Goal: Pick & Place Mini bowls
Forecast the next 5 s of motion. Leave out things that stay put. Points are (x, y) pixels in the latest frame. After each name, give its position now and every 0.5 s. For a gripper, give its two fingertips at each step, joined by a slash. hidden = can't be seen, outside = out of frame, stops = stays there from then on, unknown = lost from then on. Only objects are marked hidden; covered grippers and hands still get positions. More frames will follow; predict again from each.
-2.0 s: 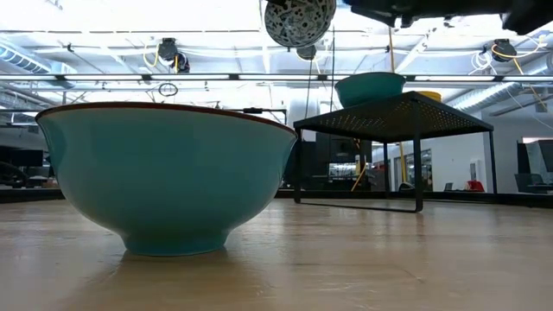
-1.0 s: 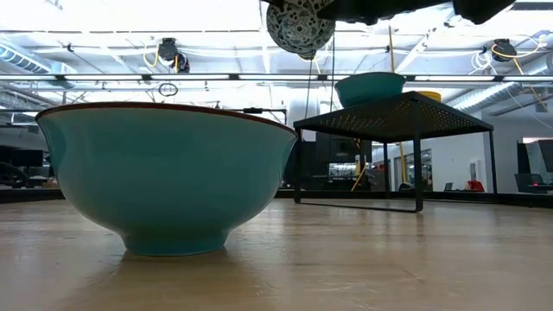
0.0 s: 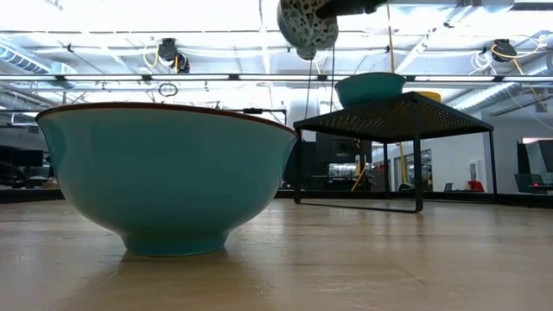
teal bowl with patterned interior: (308, 18) (332, 19) (363, 59) (369, 72) (370, 82) (371, 87) (372, 87) (372, 86) (372, 86) (372, 82) (372, 81)
robot's left gripper: outside (291, 0)/outside (290, 6)/(295, 0) (289, 8)/(294, 2) (289, 8)/(294, 3) (289, 9)/(294, 4) stops
robot's right gripper: (325, 14)/(326, 14) (343, 22)/(343, 22) (367, 71)/(367, 71) (375, 77)/(375, 77) (376, 90)/(377, 90) (373, 92)/(373, 93) (365, 81)/(367, 88) (364, 48)/(366, 57) (377, 70)/(377, 70) (375, 85)/(375, 85) (376, 65)/(376, 65)

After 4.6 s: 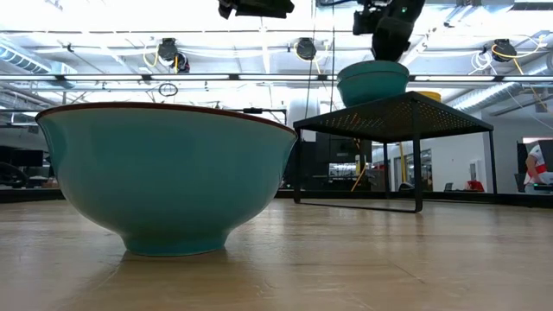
teal bowl with patterned interior: (168, 173) (168, 173) (168, 173) (168, 173) (168, 173) (168, 173) (166, 173) (157, 173) (150, 169) (151, 143) (257, 32)
robot's left gripper: (287, 13)/(293, 8) (287, 13)/(293, 8) (287, 14)/(292, 8) (287, 14)/(292, 9) (281, 31)/(285, 25) (220, 57)/(221, 32) (160, 133)/(143, 86) (87, 199)/(73, 156) (105, 196)/(109, 184) (152, 180)/(152, 179) (239, 35)/(239, 35)
robot's right gripper: (374, 83)/(374, 83) (377, 62)/(377, 62) (370, 56)/(370, 56) (372, 61)/(372, 61) (373, 28)/(373, 28) (363, 13)/(363, 13) (368, 9)/(368, 9) stops

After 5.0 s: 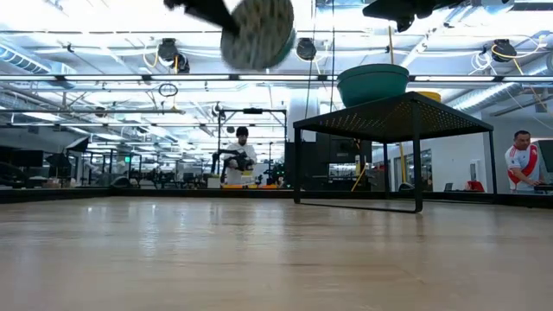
teal bowl with patterned interior: (257, 32) (268, 23) (279, 15) (286, 14) (300, 17) (323, 23) (347, 31) (373, 48) (372, 68) (372, 83) (372, 82)
robot's left gripper: (239, 35)/(239, 35) outside outside outside (267, 2)/outside outside (270, 18)/(275, 8) (269, 21)/(274, 10) stops
robot's right gripper: (368, 9)/(368, 9) outside/(349, 2) outside/(320, 3) (315, 7)/(322, 10) (325, 9)/(325, 9) outside (353, 38)/(353, 38) (374, 61)/(374, 61) (373, 77)/(373, 78) (372, 75)/(374, 80) (370, 15)/(372, 28)

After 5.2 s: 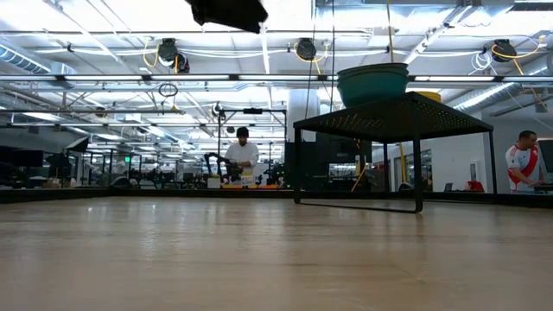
robot's left gripper: (263, 27)/(268, 16) outside (150, 35)/(141, 20) (142, 63)/(129, 47) (145, 70)/(137, 57) stops
robot's right gripper: outside/(394, 0) outside outside/(425, 14) (438, 36)/(422, 51) (450, 48)/(428, 64) (460, 44)/(437, 55) outside/(442, 15) (449, 65)/(433, 75) (450, 72)/(434, 82) stops

